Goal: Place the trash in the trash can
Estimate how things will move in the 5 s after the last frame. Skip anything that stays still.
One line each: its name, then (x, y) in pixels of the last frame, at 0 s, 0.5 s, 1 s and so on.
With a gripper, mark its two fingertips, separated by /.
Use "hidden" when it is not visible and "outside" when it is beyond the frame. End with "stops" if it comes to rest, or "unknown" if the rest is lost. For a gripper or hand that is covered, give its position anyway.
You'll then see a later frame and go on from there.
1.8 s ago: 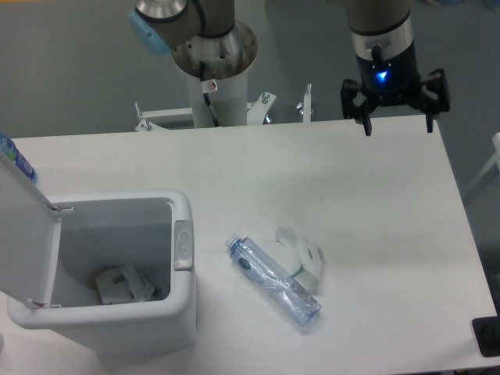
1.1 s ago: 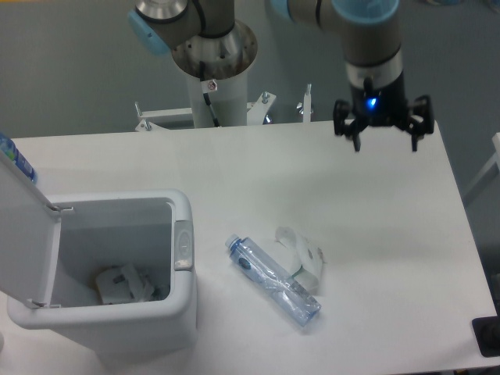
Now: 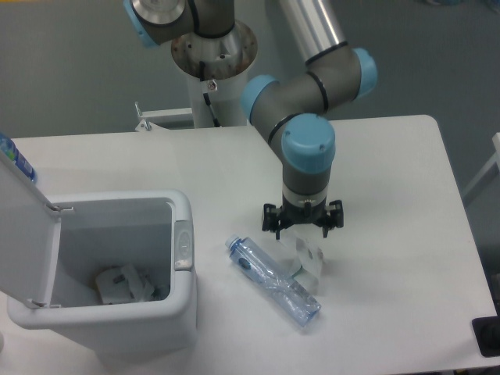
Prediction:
crumpled white plastic wrapper: (303, 257) (303, 257) (318, 256) (334, 255) (284, 254) (116, 241) (134, 278) (147, 277) stops
gripper: (322, 233)/(279, 235) (312, 250)/(294, 251) (322, 243)/(322, 243) (357, 235)/(357, 235) (306, 227)/(306, 227) (134, 208)/(134, 208) (146, 207)/(78, 196) (303, 208)/(254, 218) (351, 251)/(314, 274) (328, 292)/(290, 312) (321, 296)/(285, 315)

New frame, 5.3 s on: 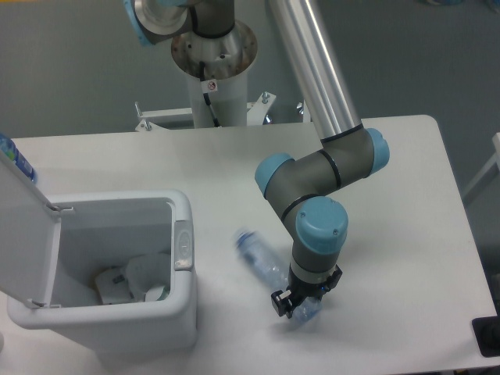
clear plastic bottle: (279, 277) (283, 273) (286, 271) (297, 274) (333, 272) (314, 249) (219, 251) (148, 260) (138, 280) (112, 287) (112, 287)
gripper: (318, 299)/(289, 314) (319, 299)/(292, 313) (320, 300)/(296, 313) (321, 300)/(299, 312) (398, 287)/(367, 300) (365, 250)/(321, 257) (236, 258)/(189, 259) (175, 271)/(129, 269) (181, 268)/(102, 264) (295, 237)/(224, 243) (453, 163)/(389, 183)

